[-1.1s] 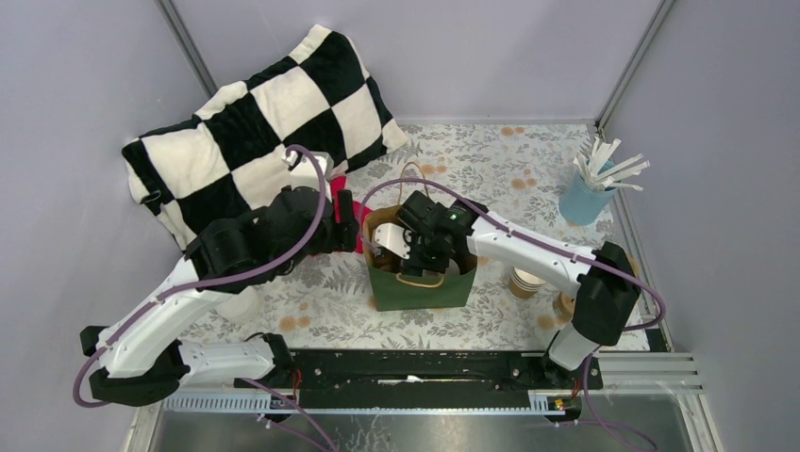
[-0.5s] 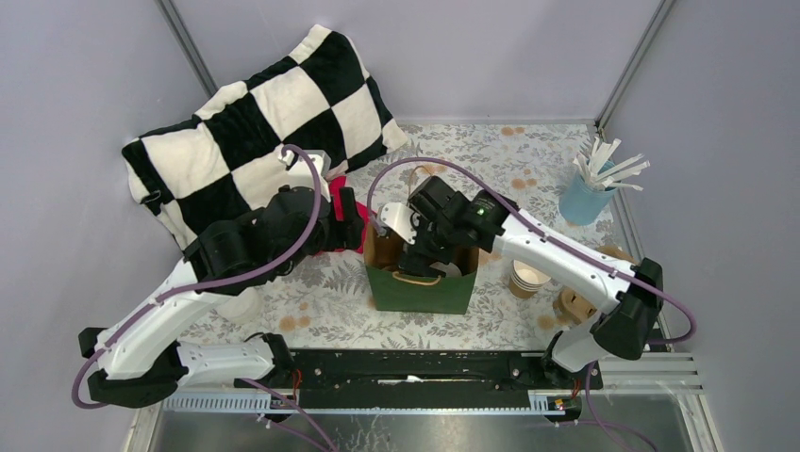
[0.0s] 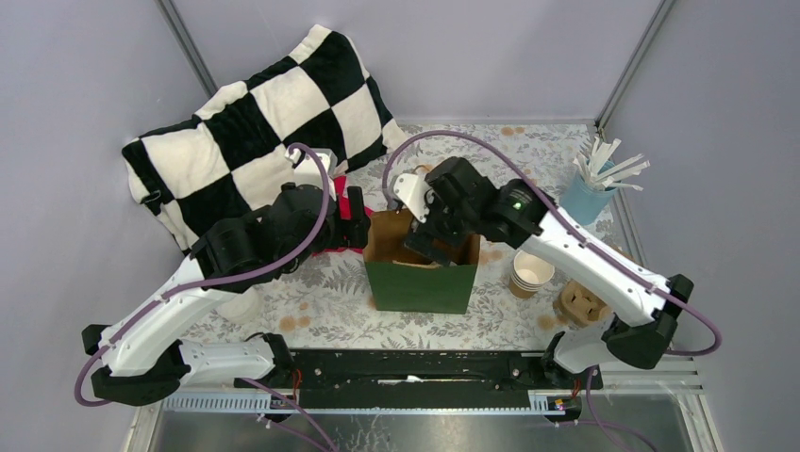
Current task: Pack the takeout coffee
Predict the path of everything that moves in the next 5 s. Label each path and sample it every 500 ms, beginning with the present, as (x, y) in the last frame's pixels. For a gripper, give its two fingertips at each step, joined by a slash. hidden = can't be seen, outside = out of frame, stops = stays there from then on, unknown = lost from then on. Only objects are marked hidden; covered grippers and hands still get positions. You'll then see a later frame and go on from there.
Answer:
white wrapped straw: (596, 172) (596, 172) hidden hidden hidden hidden hidden (596, 172) (596, 172) (596, 168) (470, 140)
robot's left gripper: (327, 217)/(368, 220) (330, 208)/(374, 212) (339, 198)/(382, 214) (332, 202)/(372, 223) (327, 201)/(368, 222) (329, 201)/(369, 222) (332, 202)/(373, 223) (333, 204)/(373, 226) (338, 201)/(378, 222) (337, 182)/(380, 199) (319, 170)/(365, 176)
robot's right gripper: (426, 251)/(440, 212) (485, 155)/(530, 132) (559, 141)/(588, 141) (569, 160)/(581, 159) (570, 162)/(579, 161) (578, 160)/(578, 160) (585, 158)/(585, 158) (593, 141)/(593, 141) (604, 128)/(604, 128) (592, 99)/(592, 99) (507, 128)/(507, 128)

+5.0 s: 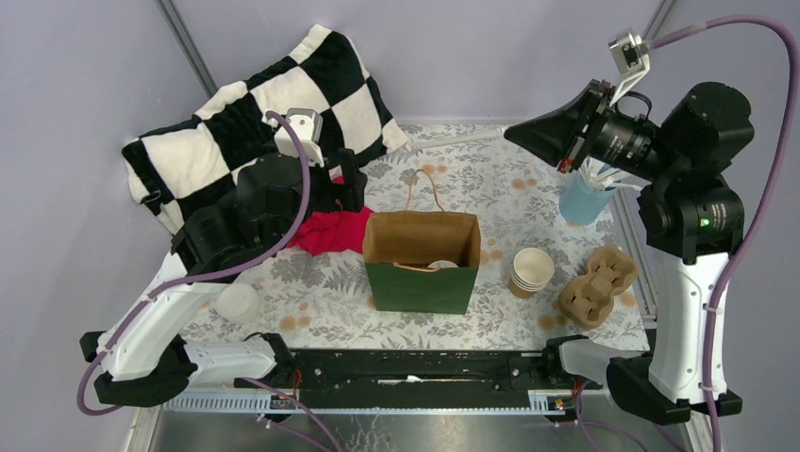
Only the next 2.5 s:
white wrapped straw: (459, 137) (428, 188) (418, 224) (403, 230) (425, 260) (425, 261)
robot's left gripper: (318, 170)/(365, 175) (305, 164)/(354, 164) (307, 167)/(355, 166) (304, 175)/(350, 170) (310, 166)/(357, 164) (291, 127)/(340, 121)
robot's right gripper: (506, 131)/(506, 131) (470, 173)/(470, 173) (439, 205)/(439, 205) (415, 213)/(416, 213) (429, 203)/(460, 195) (487, 169)/(524, 168)

